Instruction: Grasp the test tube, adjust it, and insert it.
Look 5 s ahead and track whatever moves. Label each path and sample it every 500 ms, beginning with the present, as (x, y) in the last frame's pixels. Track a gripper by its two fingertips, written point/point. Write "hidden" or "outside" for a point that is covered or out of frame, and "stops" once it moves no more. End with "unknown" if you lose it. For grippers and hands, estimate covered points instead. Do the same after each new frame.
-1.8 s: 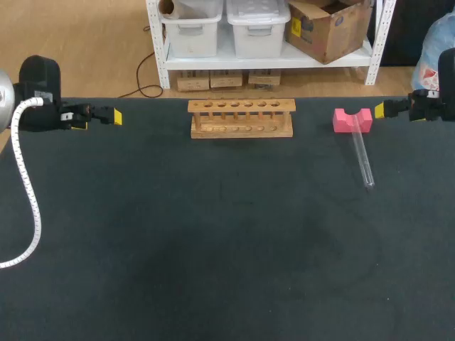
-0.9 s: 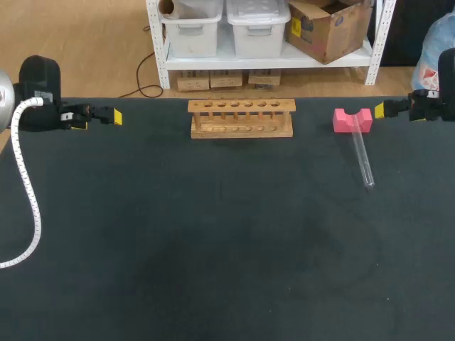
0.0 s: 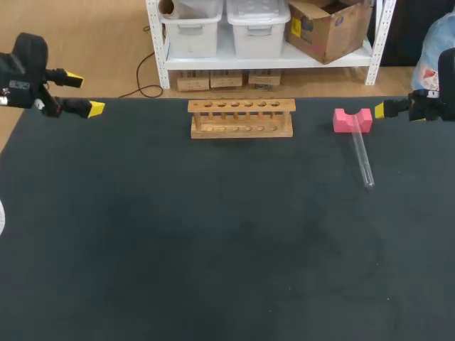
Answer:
robot's left gripper: (81, 83)/(100, 106) (100, 77)/(109, 106) (119, 79)/(124, 108) (135, 80)/(139, 106) (139, 80)/(141, 105) stops
robot's right gripper: (378, 113)/(410, 116) (378, 113)/(410, 116) (378, 113)/(410, 116) (378, 113)/(410, 116) (378, 113)/(410, 116) (378, 113)/(410, 113) (362, 115)/(397, 109) (348, 123)/(386, 117) (339, 133)/(379, 128) (339, 141)/(379, 136) (337, 142)/(378, 136)

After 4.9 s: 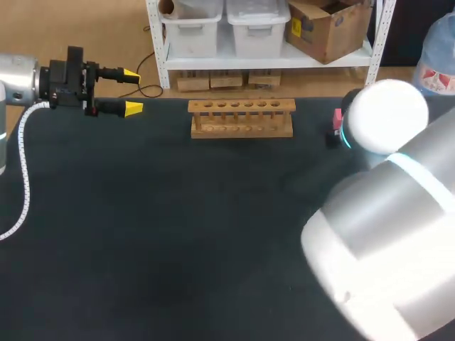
clear glass test tube: hidden hidden (363, 152) (363, 152) (363, 152) (363, 152) (361, 152) (360, 154) (361, 155) (360, 150) (358, 144)
robot's right gripper: (338, 142)/(378, 136) (336, 143)/(376, 138) (338, 146)/(378, 141) (337, 149)/(375, 145) (337, 150)/(375, 146) (345, 149)/(370, 146) (349, 148)/(366, 146) (354, 148)/(362, 147) (355, 151)/(363, 151) (353, 148)/(361, 147) (355, 143)/(364, 143)

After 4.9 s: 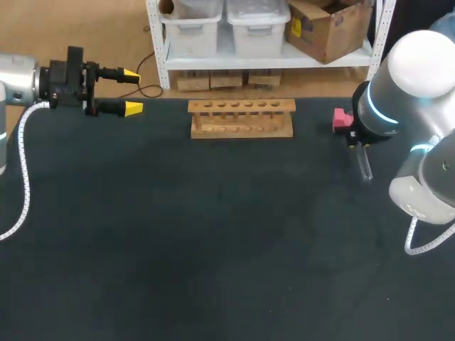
clear glass test tube: (360, 146) (350, 136) (339, 126) (310, 130) (282, 133) (269, 134) (268, 134) (268, 137) (268, 136) (267, 129) (271, 122)
robot's right gripper: (355, 143)/(364, 143) (354, 134)/(363, 134) (338, 121)/(348, 122) (302, 124)/(312, 123) (270, 128)/(280, 127) (265, 129)/(274, 128) (264, 129)/(273, 129) (262, 134)/(271, 133) (262, 132)/(271, 131) (261, 125)/(270, 124) (267, 116)/(276, 115)

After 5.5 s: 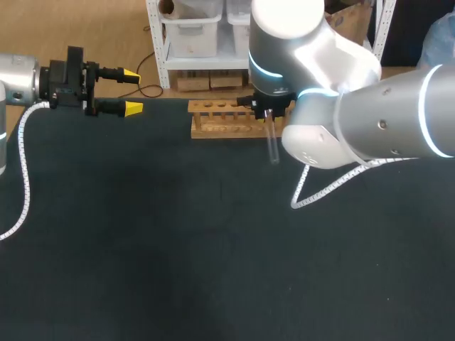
clear glass test tube: (269, 122) (269, 124) (269, 121) (267, 101) (272, 77) (272, 65) (270, 58) (269, 57) (267, 59) (266, 60) (265, 63)
robot's right gripper: (265, 119)/(274, 118) (265, 120)/(273, 119) (265, 120)/(273, 119) (260, 100)/(269, 100) (267, 73)/(276, 72) (268, 57)/(277, 57) (266, 54)/(276, 53) (266, 48)/(275, 47) (261, 53)/(270, 52) (262, 55)/(271, 55) (262, 58)/(271, 57)

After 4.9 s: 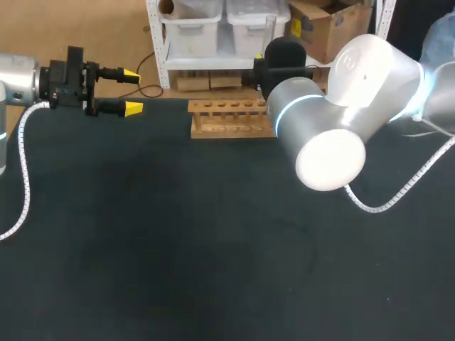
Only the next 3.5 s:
clear glass test tube: (265, 62) (266, 66) (267, 70) (263, 80) (260, 86) stops
robot's right gripper: (261, 58)/(270, 57) (263, 60)/(272, 59) (262, 66)/(270, 65) (258, 75)/(267, 74) (257, 83)/(266, 83) stops

